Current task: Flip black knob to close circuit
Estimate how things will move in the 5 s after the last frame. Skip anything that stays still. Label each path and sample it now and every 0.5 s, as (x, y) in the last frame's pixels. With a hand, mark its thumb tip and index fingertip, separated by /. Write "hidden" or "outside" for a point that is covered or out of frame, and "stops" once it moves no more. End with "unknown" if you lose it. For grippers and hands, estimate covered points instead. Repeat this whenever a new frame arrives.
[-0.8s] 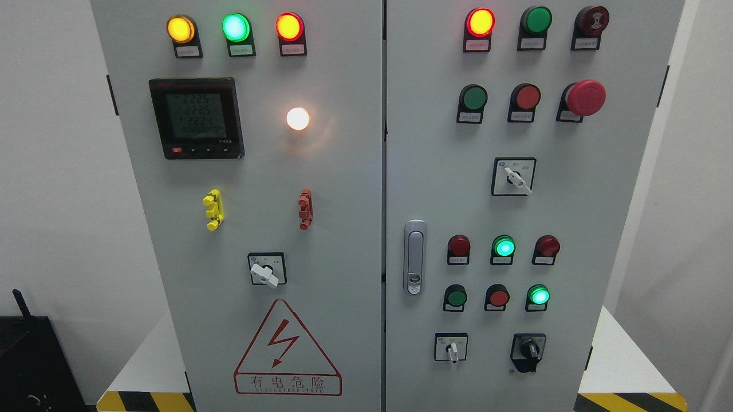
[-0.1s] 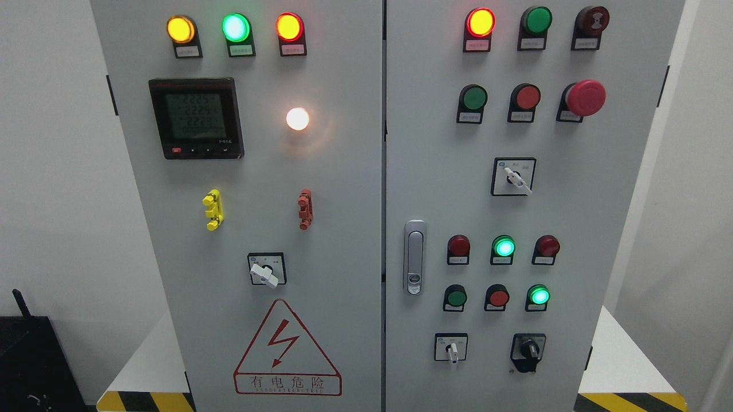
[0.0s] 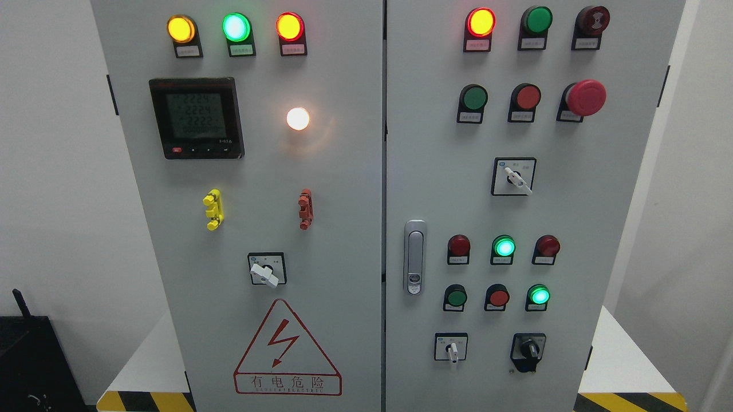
right hand: outside outside outside outside outside outside (529, 402)/(576, 388) (520, 390)/(565, 380) (513, 381)/(558, 372) (512, 372)/(557, 367) (515, 367)/(559, 362)

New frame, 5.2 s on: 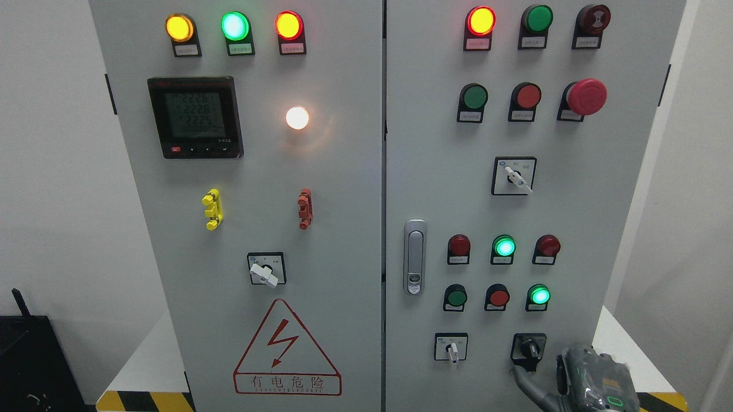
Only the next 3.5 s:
right hand: (517, 366)/(560, 360) (527, 368)/(573, 360) (531, 367)/(578, 359) (535, 365)/(583, 357) (529, 364)/(577, 357) (517, 367)/(564, 365) outside outside

